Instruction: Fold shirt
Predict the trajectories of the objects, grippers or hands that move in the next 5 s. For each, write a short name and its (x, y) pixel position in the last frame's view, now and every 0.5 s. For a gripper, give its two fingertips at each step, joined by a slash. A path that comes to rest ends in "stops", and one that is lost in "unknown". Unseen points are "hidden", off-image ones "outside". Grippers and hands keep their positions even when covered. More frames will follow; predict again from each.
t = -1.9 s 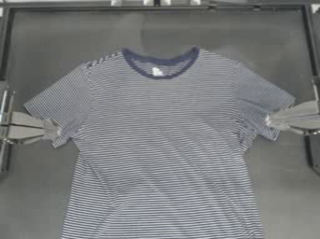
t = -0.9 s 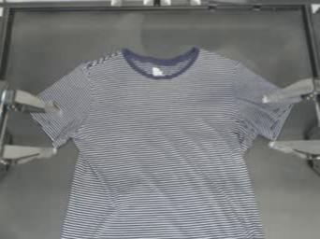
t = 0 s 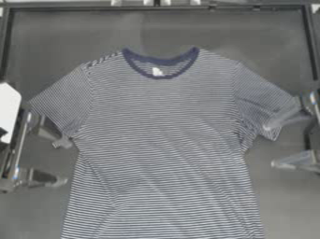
robot's left gripper: (69, 139)/(60, 181) (64, 172)/(58, 214) (63, 203)/outside (59, 237)/outside outside outside outside outside outside outside outside
robot's right gripper: (269, 163)/(260, 121) (260, 199)/(256, 155) (258, 236)/(259, 191) outside/(257, 222) outside outside outside outside outside outside outside

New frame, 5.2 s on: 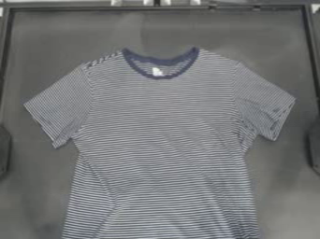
navy and white striped T-shirt: (161, 144) (160, 144) (160, 132) (161, 123) (161, 114) (161, 108) (161, 104) stops
robot's left gripper: outside outside outside (41, 172)/(41, 173) (44, 124)/(44, 126) (45, 90)/(46, 91) (49, 61)/(50, 62) (57, 51)/(58, 52) (65, 56)/(65, 57) (67, 59)/(68, 62) (60, 43)/(80, 69)
robot's right gripper: outside outside (267, 232)/(268, 228) (271, 168)/(272, 165) (269, 122)/(270, 119) (264, 84)/(266, 82) (263, 61)/(265, 59) (257, 51)/(258, 49) (252, 51)/(254, 49) (249, 56)/(251, 53) (237, 62)/(256, 40)

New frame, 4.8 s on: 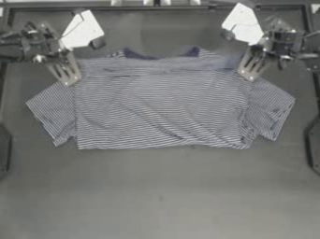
robot's left gripper: (61, 46)/(76, 68) (60, 41)/(82, 65) (54, 42)/(82, 59) (41, 65)/(72, 81) (35, 85)/(67, 100) (35, 95)/(66, 108) (35, 100)/(66, 111) (41, 106)/(71, 118) (38, 108)/(67, 120) (41, 109)/(69, 121) (42, 113)/(69, 123)
robot's right gripper: (241, 62)/(256, 44) (233, 59)/(254, 39) (243, 60)/(271, 44) (249, 81)/(280, 71) (261, 95)/(292, 92) (260, 100)/(293, 97) (258, 104)/(290, 101) (256, 106)/(288, 102) (255, 104)/(286, 101) (254, 104)/(285, 100) (253, 103)/(284, 99)

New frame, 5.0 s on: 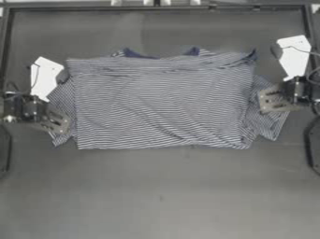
robot's left gripper: (42, 114)/(69, 124) (53, 117)/(57, 119) (54, 117)/(55, 117) (50, 113)/(51, 114) (48, 112)/(49, 113) (46, 111)/(48, 112) (48, 105)/(50, 105) (70, 90)/(71, 90) (90, 85)/(91, 86) (108, 84)/(109, 85) (125, 90)/(126, 91)
robot's right gripper: (253, 103)/(284, 98) (253, 102)/(284, 97) (255, 107)/(286, 102) (252, 110)/(283, 105) (252, 112)/(281, 108) (266, 112)/(268, 111) (261, 100)/(264, 100) (247, 88)/(250, 87) (230, 80)/(232, 80) (205, 86)/(207, 85) (193, 94)/(195, 93)

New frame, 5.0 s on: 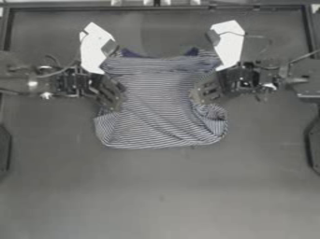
robot's left gripper: (127, 91)/(128, 91) (137, 97)/(138, 98) (135, 93)/(151, 107) (136, 87)/(154, 105) (130, 60)/(150, 82) (120, 51)/(141, 78) (114, 63)/(135, 90) (113, 66)/(134, 93) stops
robot's right gripper: (192, 95)/(194, 94) (186, 100)/(189, 99) (181, 102)/(192, 98) (173, 103)/(196, 91) (174, 87)/(199, 72) (196, 75)/(224, 59) (213, 73)/(242, 61) (219, 71)/(247, 63) (216, 73)/(243, 66) (219, 73)/(236, 69) (228, 75)/(230, 74)

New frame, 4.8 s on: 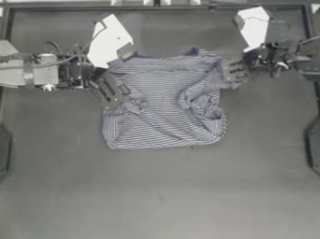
robot's left gripper: (113, 66)/(134, 93) (113, 66)/(134, 93) (113, 66)/(134, 93) (113, 66)/(134, 93) (111, 68)/(131, 95) (112, 67)/(130, 96) (113, 63)/(126, 97) (111, 88)/(118, 123) (114, 111)/(117, 147) (115, 120)/(118, 155) (118, 126)/(120, 160)
robot's right gripper: (227, 73)/(228, 73) (227, 69)/(229, 68) (209, 55)/(211, 54) (185, 66)/(186, 66) (166, 74)/(191, 65) (173, 64)/(198, 51) (183, 76)/(202, 50) (199, 111)/(204, 75) (208, 130)/(209, 95) (209, 141)/(209, 106) (204, 148)/(206, 114)

